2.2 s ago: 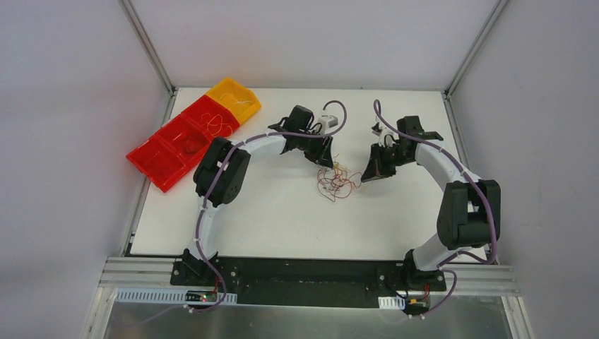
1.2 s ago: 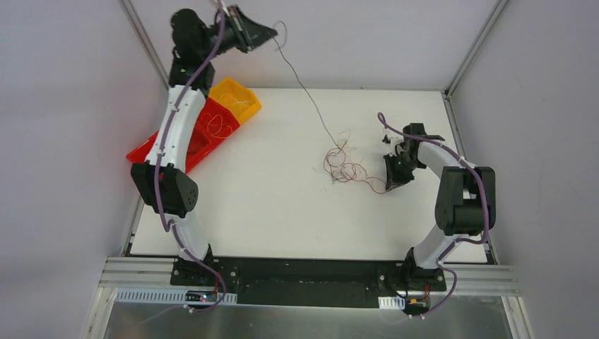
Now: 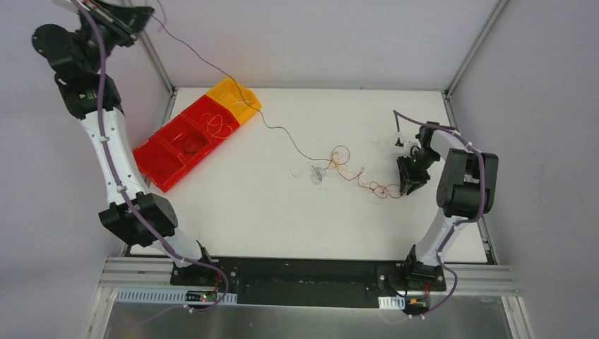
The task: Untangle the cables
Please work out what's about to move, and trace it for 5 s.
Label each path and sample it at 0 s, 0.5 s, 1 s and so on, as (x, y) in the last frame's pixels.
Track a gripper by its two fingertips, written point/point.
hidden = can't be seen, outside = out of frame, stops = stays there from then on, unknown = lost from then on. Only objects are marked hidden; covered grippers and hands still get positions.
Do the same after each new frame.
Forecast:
dark brown cable: (256, 112) (284, 149) (282, 164) (278, 170) (273, 184) (271, 188) (272, 185) (268, 170) (260, 150) (253, 132) (250, 137)
red cable: (368, 180) (359, 179) (359, 180) (352, 183) (334, 191) (333, 191) (337, 185) (342, 183) (348, 180) (355, 176) (355, 176)
yellow cable: (339, 163) (340, 164) (338, 165) (334, 169) (327, 177) (328, 177) (338, 175) (349, 182) (361, 188) (373, 195) (373, 195)
white cable: (311, 173) (315, 172) (316, 173) (315, 177) (312, 186) (312, 187) (316, 183) (314, 179) (308, 170) (300, 163) (299, 165)
robot's left gripper: (149, 4)/(149, 3) (232, 122)/(233, 122) (232, 149)/(232, 149) (216, 149)/(228, 148) (280, 143)/(292, 154) (294, 170)/(302, 178) (306, 176)/(308, 179) (263, 78)/(263, 78) (238, 74)/(238, 74) (233, 78)/(233, 78) (237, 86)/(238, 86)
robot's right gripper: (401, 193)/(406, 193) (356, 169)/(373, 160) (331, 164)/(342, 155) (335, 158)/(335, 158) (321, 162)/(321, 162) (326, 160)/(327, 160) (334, 161)/(334, 161) (369, 184)/(369, 184) (381, 186)/(381, 186) (364, 178)/(381, 172) (290, 163)/(304, 154)

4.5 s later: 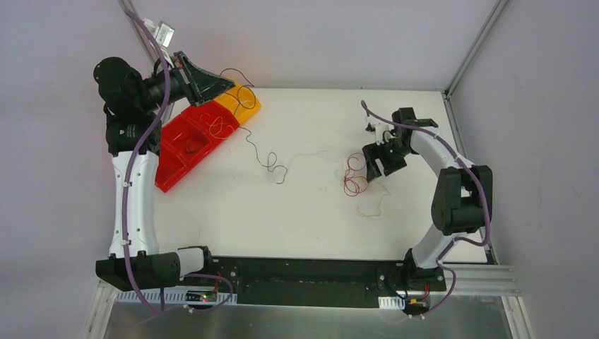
dark brown cable: (253, 131) (250, 137) (248, 142) (246, 146) (245, 148) (245, 155) (244, 171) (210, 183) (230, 184) (238, 191) (235, 192)
white cable: (301, 162) (299, 165) (298, 166) (298, 167) (298, 168) (303, 166) (317, 159) (349, 160) (344, 166) stops
robot's left gripper: (233, 78)/(233, 78) (237, 86)/(238, 86) (230, 88)/(230, 88) (227, 97)/(227, 96) (227, 97)/(227, 96) (222, 100)/(222, 100) (201, 130)/(202, 130) (190, 163)/(190, 163) (222, 161)/(238, 167) (214, 165)/(232, 178) (236, 167)/(253, 176)
robot's right gripper: (367, 180)/(383, 174) (294, 163)/(307, 153) (275, 171)/(286, 166) (273, 177)/(285, 170) (264, 176)/(276, 167) (272, 184)/(276, 181) (305, 144)/(305, 144) (358, 144)/(358, 144) (350, 152)/(350, 152) stops

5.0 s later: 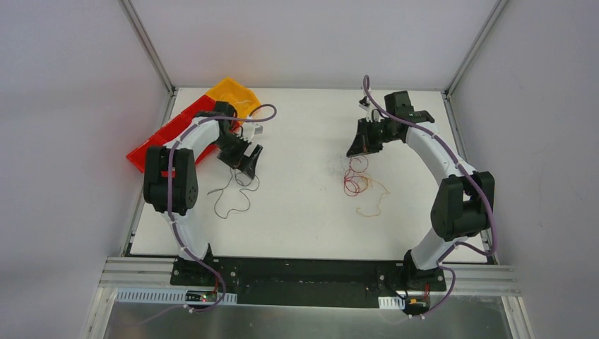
dark brown cable: (235, 192) (237, 200) (239, 207) (240, 144) (184, 109) (187, 137) (190, 145) stops
white cable: (340, 167) (338, 169) (338, 170) (338, 170) (338, 170) (338, 170) (314, 165) (285, 159) (289, 164) (261, 139) (232, 110)
robot's left gripper: (236, 167)/(253, 177) (238, 189)/(254, 201) (246, 199)/(247, 200) (228, 137)/(229, 137) (184, 102)/(184, 102) (175, 119)/(176, 119) (171, 124)/(193, 129) (214, 113)/(233, 125) (276, 140)/(290, 158) (290, 149)/(291, 149) (237, 85)/(237, 85)
robot's right gripper: (347, 155)/(348, 155) (348, 159)/(348, 159) (348, 162)/(348, 162) (349, 163)/(349, 163) (349, 163)/(349, 163) (349, 163)/(349, 163) (337, 157)/(337, 157) (296, 135)/(296, 135) (285, 141)/(285, 141) (284, 129)/(285, 129) (306, 113)/(322, 118)

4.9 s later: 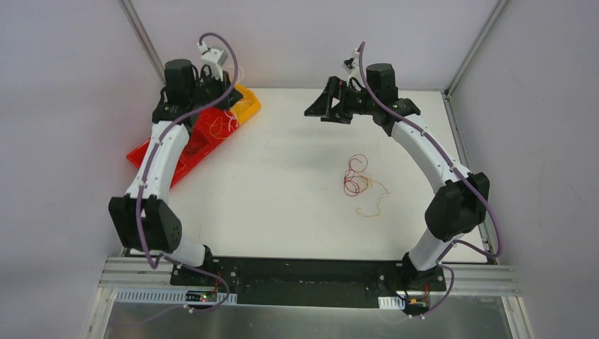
red cable: (355, 176) (355, 176) (355, 176) (355, 176) (355, 176) (350, 179) (347, 176) (347, 175) (346, 175) (308, 140) (200, 85)
yellow cable: (373, 195) (373, 195) (373, 195) (373, 195) (373, 195) (368, 195) (361, 190) (359, 190) (365, 189) (374, 195) (382, 196)
white cable: (232, 113) (228, 91) (231, 99) (229, 100) (230, 96) (230, 96) (230, 96) (230, 96) (230, 96) hidden (230, 96)
robot's left gripper: (242, 94)/(243, 94) (225, 64)/(226, 64) (234, 95)/(235, 95) (224, 91)/(241, 92) (205, 65)/(230, 71) (228, 119)/(247, 123) (279, 158)/(289, 174) (326, 166)/(330, 187) (340, 178)/(340, 178) (286, 116)/(287, 116) (183, 75)/(184, 75)
robot's right gripper: (305, 113)/(320, 118) (321, 119)/(339, 124) (327, 123)/(346, 127) (330, 131)/(350, 134) (355, 172)/(377, 169) (348, 185)/(354, 184) (326, 175)/(327, 174) (357, 180)/(370, 182) (369, 190)/(380, 192) (385, 192)/(385, 192) (394, 194)/(394, 194)

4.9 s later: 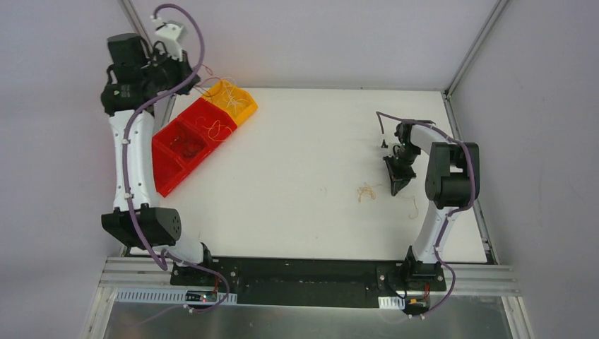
red cable: (208, 83) (148, 96) (138, 108) (140, 120) (129, 107) (133, 114) (144, 132) (151, 150) (157, 165) stops
yellow cable: (382, 196) (383, 196) (382, 194) (381, 188) (382, 186) (383, 186) (376, 181) (364, 171) (347, 159) (314, 146) (297, 144)
robot's left gripper: (200, 77)/(200, 77) (137, 73)/(138, 73) (119, 95)/(120, 95) (124, 111)/(125, 111) (98, 77)/(99, 78) (101, 85)/(102, 85) (146, 144)/(147, 144) (154, 158)/(158, 158) (141, 128)/(169, 129) (269, 124)/(280, 138) (304, 139)/(309, 147)
robot's right gripper: (394, 194)/(394, 194) (393, 191)/(393, 191) (390, 188)/(391, 188) (393, 178)/(393, 178) (394, 174)/(394, 174) (396, 174)/(396, 174) (395, 175)/(396, 175) (389, 168)/(389, 168) (358, 146)/(358, 146) (322, 130)/(322, 130) (298, 129)/(298, 129)

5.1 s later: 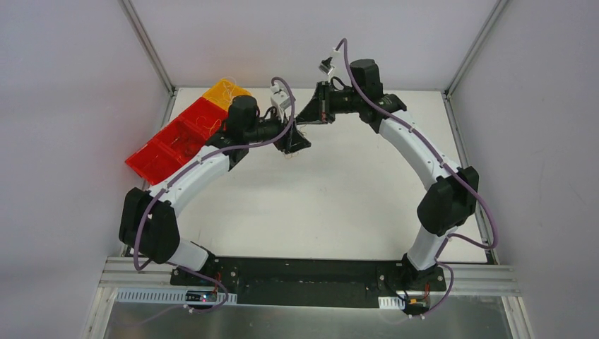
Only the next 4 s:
yellow cable: (294, 144) (263, 133) (232, 121) (213, 117) (215, 124) (216, 130) (216, 129) (212, 124) (210, 122)
robot's left gripper: (304, 135)/(311, 142) (296, 120)/(297, 121) (239, 91)/(240, 91) (216, 123)/(217, 123) (200, 114)/(213, 117) (202, 112)/(218, 115) (219, 125)/(224, 127) (202, 112)/(203, 112) (200, 113)/(201, 113)
robot's right gripper: (294, 122)/(294, 122) (293, 100)/(293, 100) (306, 113)/(316, 123) (318, 121)/(332, 129) (319, 123)/(333, 131) (321, 124)/(334, 133) stops

